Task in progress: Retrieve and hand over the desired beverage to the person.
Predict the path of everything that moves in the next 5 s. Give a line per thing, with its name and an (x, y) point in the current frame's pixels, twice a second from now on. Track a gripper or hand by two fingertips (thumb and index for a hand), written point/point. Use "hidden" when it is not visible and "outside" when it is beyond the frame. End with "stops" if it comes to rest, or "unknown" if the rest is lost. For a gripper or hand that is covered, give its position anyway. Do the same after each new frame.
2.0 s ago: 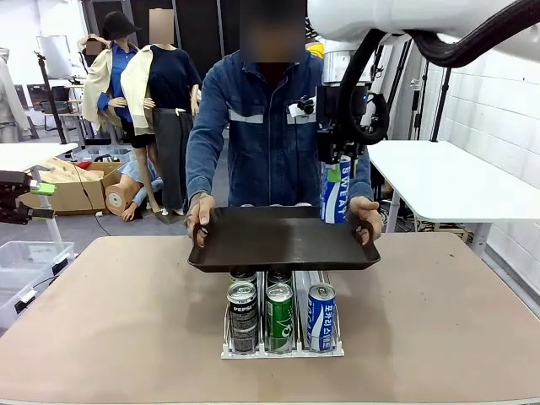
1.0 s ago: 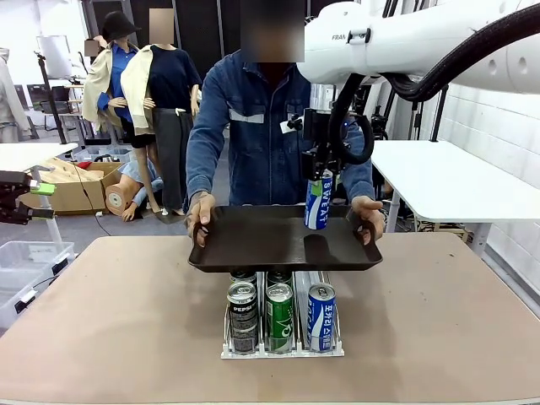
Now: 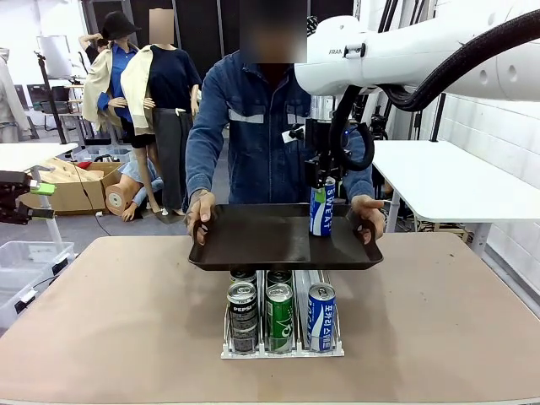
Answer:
blue Pocari Sweat can: (322, 207) (323, 205) (322, 208) (322, 206) (322, 205) (322, 204) (321, 204) (320, 199) (317, 177) (310, 148) (303, 146)
dark brown tray: (285, 237) (285, 236) (284, 239) (284, 237) (285, 235) (285, 234) (284, 233) (283, 228) (281, 205) (280, 172) (277, 167)
hand on the left: (205, 219)/(202, 242) (205, 219)/(202, 242) (205, 222)/(202, 246) (205, 220)/(202, 243) (206, 218)/(203, 241) (206, 217)/(203, 240) (206, 216)/(203, 240) (206, 211)/(202, 234) (209, 187)/(204, 209) (216, 156)/(211, 175) (223, 154)/(218, 170)
hand on the right: (381, 203)/(367, 240) (382, 201)/(367, 239) (381, 203)/(365, 243) (381, 203)/(365, 241) (381, 201)/(366, 239) (381, 199)/(366, 238) (380, 199)/(365, 238) (379, 194)/(363, 232) (372, 173)/(358, 207) (357, 149)/(348, 171) (341, 150)/(337, 166)
robot's right gripper: (334, 197)/(320, 202) (334, 195)/(321, 200) (339, 180)/(317, 188) (342, 157)/(318, 167) (342, 158)/(318, 167) (342, 158)/(318, 167) (342, 158)/(318, 167) (347, 149)/(322, 157) (380, 136)/(352, 137) (426, 146)/(400, 131) (430, 180)/(416, 153)

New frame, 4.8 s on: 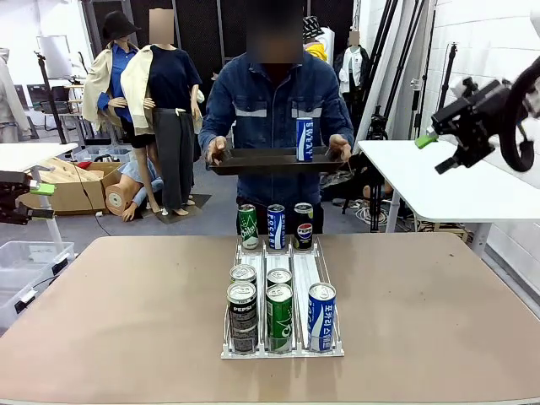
blue Pocari Sweat can: (305, 140) (300, 156) (300, 178) (299, 186) stops
dark brown tray: (278, 161) (277, 175) (277, 195) (276, 203) stops
black Pepsi can: (303, 226) (303, 226) (303, 226) (303, 226) (303, 226) (303, 226) (306, 216) (309, 182) (308, 154) stops
hand on the left: (220, 148)/(215, 164) (227, 165)/(223, 179) (227, 186)/(226, 198) (226, 197)/(226, 207) (223, 200)/(225, 209) stops
hand on the right: (345, 143)/(341, 160) (335, 161)/(331, 175) (328, 187)/(328, 197) (331, 194)/(327, 206) (313, 200)/(327, 213) (299, 207)/(317, 223) (301, 197)/(317, 215) (308, 162)/(321, 180) (309, 136)/(320, 150) stops
robot's right gripper: (437, 170)/(417, 146) (425, 181)/(417, 149) (427, 196)/(422, 162) (433, 202)/(428, 169) (441, 206)/(439, 173) stops

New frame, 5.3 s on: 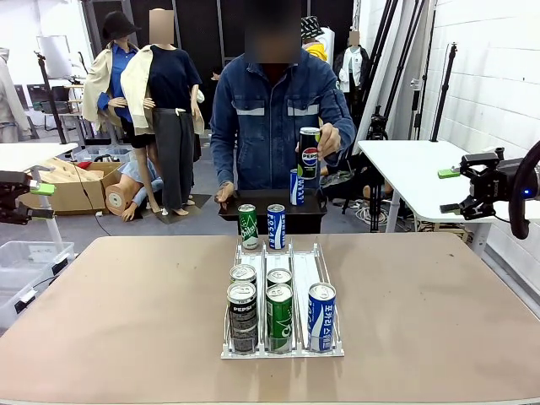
black Pepsi can: (309, 154) (308, 156) (307, 186) (304, 211) (303, 226) stops
hand on the right: (308, 133)/(320, 149) (308, 136)/(320, 151) (305, 168)/(319, 183) (299, 193)/(316, 208) (301, 207)/(322, 223) (312, 204)/(342, 223) (323, 191)/(324, 210) (324, 186)/(320, 205) (327, 186)/(321, 204) (329, 184)/(322, 202) (332, 183)/(324, 202)
robot's left gripper: (53, 192)/(53, 214) (53, 192)/(53, 214) (53, 192)/(53, 214) (53, 192)/(53, 214) (59, 189)/(59, 212) (89, 177)/(83, 201) (129, 181)/(115, 203) (176, 179)/(153, 201) (208, 193)/(178, 211) (224, 215)/(191, 227) (224, 218)/(191, 230)

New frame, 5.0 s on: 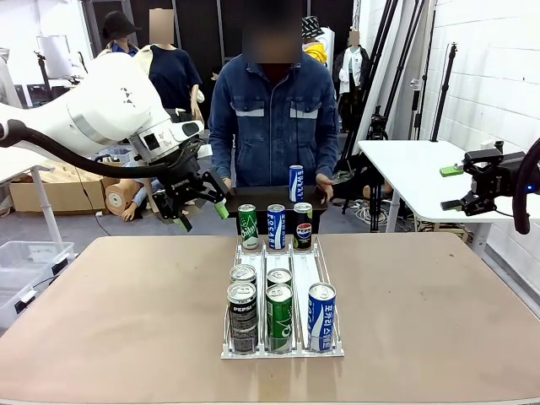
robot's left gripper: (224, 218)/(191, 230) (224, 219)/(191, 231) (227, 227)/(196, 236) (252, 235)/(219, 241) (261, 247)/(224, 248) (260, 266)/(219, 265) (257, 276)/(215, 272) (260, 283)/(219, 277) (258, 289)/(217, 283) (256, 295)/(216, 287) (255, 298)/(216, 289)

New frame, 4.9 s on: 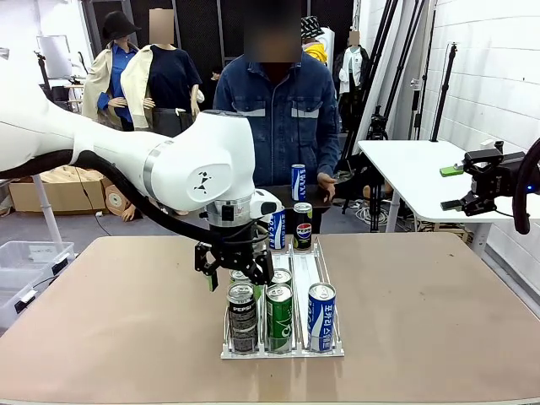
black Pepsi can: (243, 318) (243, 318) (243, 318) (243, 318) (242, 318) (240, 318) (240, 318) (240, 318) (240, 317) (240, 313) (233, 302)
black Pepsi can: (245, 298) (245, 298) (245, 298) (245, 298) (245, 298) (245, 298) (245, 298) (245, 298) (245, 298) (245, 299) (244, 312)
robot's left gripper: (255, 297)/(216, 288) (257, 300)/(219, 289) (259, 300)/(221, 289) (261, 301)/(223, 289) (259, 303)/(222, 292) (253, 309)/(226, 303) (253, 309)/(226, 302) (251, 307)/(225, 301) (252, 308)/(226, 302) (252, 308)/(226, 302) (246, 292)/(218, 285)

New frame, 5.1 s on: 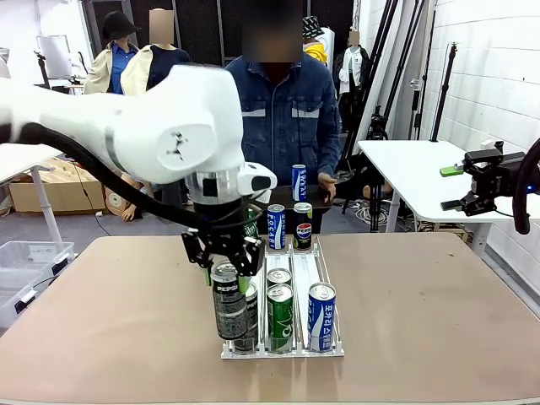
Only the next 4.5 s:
blue Pocari Sweat can: (299, 183) (299, 182) (298, 182) (298, 181) (298, 181) (299, 181) (300, 181) (302, 176) (306, 170) (310, 165)
dark brown tray: (276, 200) (276, 200) (276, 199) (276, 199) (277, 198) (277, 198) (277, 198) (278, 196) (279, 192) (281, 189)
black Pepsi can: (229, 300) (192, 270) (140, 237) (124, 218) (129, 216) stops
hand on the left: outside (222, 196)/(225, 204) (222, 196)/(225, 204) (222, 195)/(226, 204) (223, 195)/(227, 203) (223, 194)/(228, 202) (223, 194)/(227, 202) (222, 190)/(224, 200) (222, 184)/(219, 197) (221, 178)/(215, 194)
hand on the right: (335, 181)/(327, 201) (335, 181)/(327, 201) (334, 180)/(326, 200) (334, 179)/(326, 199) (334, 179)/(326, 199) (335, 180)/(327, 199) (333, 182)/(327, 199) (337, 178)/(332, 196) (343, 174)/(339, 193) (348, 169)/(345, 189)
robot's left gripper: (242, 289)/(214, 282) (212, 262)/(180, 254) (144, 219)/(109, 216) (134, 200)/(102, 200) (140, 203)/(109, 202) stops

